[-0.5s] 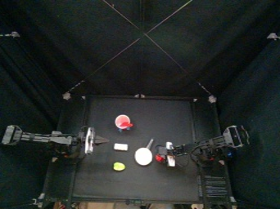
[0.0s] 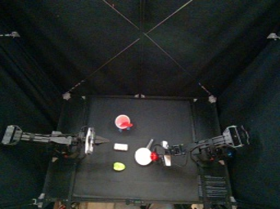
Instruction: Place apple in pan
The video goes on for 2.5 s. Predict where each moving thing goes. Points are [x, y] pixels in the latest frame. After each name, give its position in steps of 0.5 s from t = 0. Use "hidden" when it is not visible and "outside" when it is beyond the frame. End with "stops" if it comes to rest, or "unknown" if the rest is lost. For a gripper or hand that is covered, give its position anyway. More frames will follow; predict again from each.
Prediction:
red apple: [154, 156] [151, 155] [148, 154] [147, 156] [146, 160] [146, 160]
robot's right gripper: [156, 156] [149, 153] [148, 154] stops

